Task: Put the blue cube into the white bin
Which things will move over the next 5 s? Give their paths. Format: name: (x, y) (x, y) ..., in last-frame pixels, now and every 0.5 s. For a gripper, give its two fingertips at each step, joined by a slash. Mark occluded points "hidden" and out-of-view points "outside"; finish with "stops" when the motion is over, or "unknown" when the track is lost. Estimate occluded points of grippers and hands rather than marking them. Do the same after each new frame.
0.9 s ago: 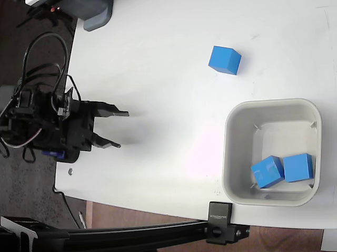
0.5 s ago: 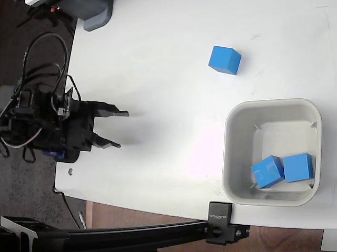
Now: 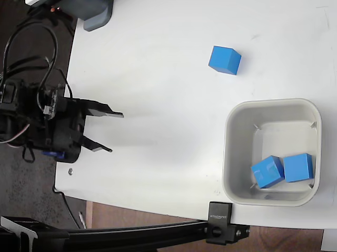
black gripper: (124, 115)/(112, 151) (158, 79)/(146, 119) (189, 54)/(177, 92) (212, 33)/(200, 70) (219, 26)/(208, 62) (222, 27)/(212, 62) (224, 36)/(214, 70) (225, 37)/(215, 72) (226, 37)/(217, 72) (229, 41)/(220, 75) (232, 43)/(223, 77)

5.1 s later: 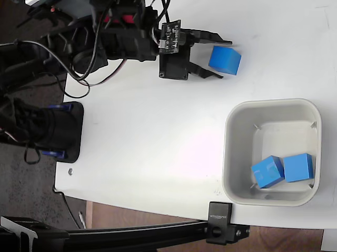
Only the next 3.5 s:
blue cube: (225, 60) (225, 60) (226, 57) (215, 75) (233, 139) (277, 137) (286, 137) (286, 137)
black gripper: (232, 43)/(223, 77) (232, 43)/(224, 77) (232, 44)/(229, 69) (223, 58)/(217, 90) (240, 119)/(238, 157) (176, 115)/(168, 162) (129, 105)/(123, 143) (125, 114)/(118, 148)

